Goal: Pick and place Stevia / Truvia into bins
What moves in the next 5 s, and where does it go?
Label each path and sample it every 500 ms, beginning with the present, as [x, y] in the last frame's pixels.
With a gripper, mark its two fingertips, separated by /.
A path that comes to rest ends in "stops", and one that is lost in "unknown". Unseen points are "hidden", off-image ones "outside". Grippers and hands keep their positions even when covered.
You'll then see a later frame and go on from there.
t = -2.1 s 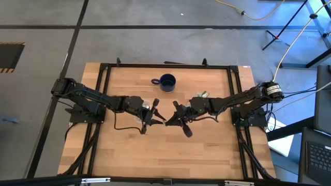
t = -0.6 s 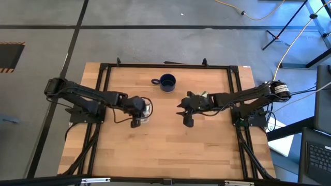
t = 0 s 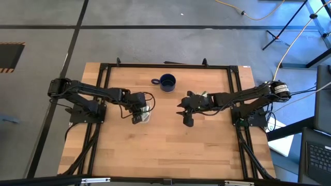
green and white sweetener packet: hidden hidden hidden [191, 105] [191, 106] [189, 107] [182, 110] [171, 117] [169, 118] [168, 118] [164, 116]
robot's left gripper: [142, 114]/[142, 114] [143, 103]/[143, 105] [151, 98]/[151, 101] [151, 98]/[151, 101] [151, 99]/[151, 100] [151, 99]/[151, 100] [155, 102]/[155, 105] [167, 114]/[165, 118] [168, 115]/[166, 118] [167, 116]/[167, 116] [165, 116]/[165, 116]
robot's right gripper: [177, 113]/[178, 107] [180, 114]/[181, 108] [188, 111]/[189, 106] [191, 110]/[192, 107] [190, 111]/[191, 107] [191, 109]/[191, 109] [181, 113]/[181, 112] [171, 121]/[171, 121] [169, 120]/[169, 120] [169, 120]/[169, 120] [174, 115]/[174, 109]

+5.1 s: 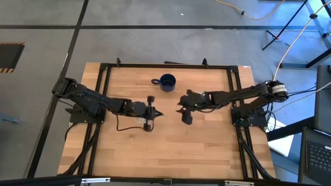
green and white sweetener packet: [163, 115] [145, 110] [145, 113] stops
robot's left gripper: [164, 114]/[164, 114] [141, 112]/[141, 112] [141, 108]/[141, 109] [141, 102]/[142, 104] [144, 97]/[145, 100] [144, 98]/[145, 101] [144, 98]/[145, 100] [147, 99]/[147, 101] [163, 105]/[163, 109] [169, 111]/[168, 117] [170, 112]/[168, 118]
robot's right gripper: [176, 111]/[178, 105] [180, 108]/[182, 102] [180, 108]/[182, 102] [186, 106]/[188, 99] [190, 100]/[193, 96] [193, 101]/[195, 98] [194, 100]/[194, 100] [191, 99]/[191, 99] [174, 113]/[174, 113] [173, 121]/[173, 121] [172, 120]/[172, 120]

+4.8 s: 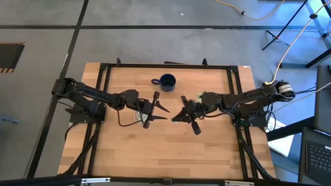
green and white sweetener packet: [175, 121] [173, 118] [172, 119] [171, 119] [166, 117] [160, 115] [153, 113] [142, 114] [141, 115] stops
robot's left gripper: [170, 112]/[168, 118] [170, 112]/[168, 118] [169, 112]/[168, 118] [169, 114]/[167, 119] [168, 117]/[168, 117] [168, 117]/[168, 117] [156, 112]/[156, 112] [145, 112]/[145, 112] [145, 109]/[145, 110] [146, 101]/[147, 102] [146, 101]/[146, 103]
robot's right gripper: [172, 121]/[172, 121] [171, 117]/[171, 117] [168, 118]/[168, 118] [168, 118]/[168, 118] [168, 118]/[168, 118] [172, 116]/[171, 112] [182, 108]/[183, 102] [182, 105]/[183, 100] [186, 102]/[188, 97] [194, 96]/[196, 94] [197, 101]/[199, 99]

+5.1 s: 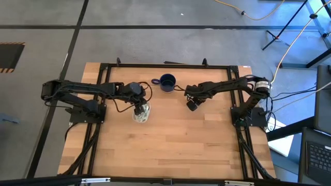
green and white sweetener packet: hidden hidden hidden [168, 121] [167, 121] [167, 120] [167, 120] [154, 116] [142, 111] stops
robot's left gripper: [146, 101]/[146, 103] [146, 101]/[146, 103] [152, 102]/[152, 104] [162, 109]/[161, 113] [165, 114]/[164, 119] [165, 118]/[164, 121] [164, 120]/[164, 120] [148, 113]/[148, 113] [139, 112]/[139, 112] [139, 106]/[140, 108] [143, 100]/[144, 103]
robot's right gripper: [197, 101]/[199, 100] [198, 101]/[198, 101] [187, 109]/[187, 108] [170, 122]/[170, 122] [169, 123]/[169, 123] [169, 123]/[169, 123] [171, 121]/[170, 119] [183, 106]/[185, 101] [188, 101]/[190, 96] [189, 101]/[192, 96] [192, 101]/[194, 95]

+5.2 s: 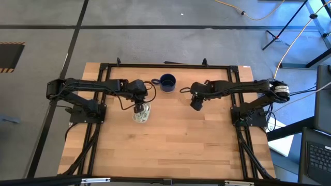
green and white sweetener packet: hidden hidden hidden hidden hidden [169, 122] [168, 123] [168, 123] [168, 123] [156, 120] [143, 111]
robot's left gripper: [144, 99]/[145, 102] [149, 101]/[149, 104] [148, 101]/[148, 104] [148, 102]/[148, 104] [152, 103]/[152, 105] [161, 112]/[160, 117] [168, 118]/[165, 124] [168, 121]/[165, 126] [167, 123]/[166, 124] [158, 120]/[158, 120] [141, 114]/[141, 114]
robot's right gripper: [196, 98]/[199, 93] [203, 96]/[206, 94] [204, 98]/[206, 97] [205, 98]/[206, 98] [190, 108]/[190, 108] [172, 126]/[172, 126] [170, 126]/[170, 126] [169, 124]/[169, 124] [169, 124]/[169, 124] [175, 125]/[173, 121] [175, 124]/[173, 120]

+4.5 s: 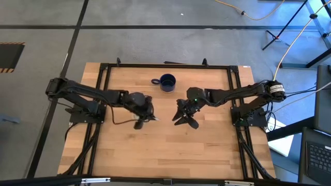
green and white sweetener packet: [156, 120] [143, 111] [143, 109] [143, 109] stops
robot's left gripper: [158, 120]/[158, 120] [141, 114]/[141, 114] [140, 110]/[140, 112] [143, 104]/[143, 107] [142, 107]/[142, 109] [144, 101]/[144, 104] [144, 93]/[144, 96] [137, 90]/[137, 93] [131, 90]/[132, 93] [129, 93]/[130, 95] [129, 92]/[130, 95]
robot's right gripper: [175, 125]/[173, 121] [175, 124]/[173, 120] [175, 124]/[174, 120] [176, 124]/[174, 120] [176, 124]/[174, 119] [176, 123]/[175, 119] [190, 111]/[188, 106] [199, 104]/[198, 99] [203, 100]/[203, 95] [205, 100]/[205, 95] [206, 101]/[206, 96]

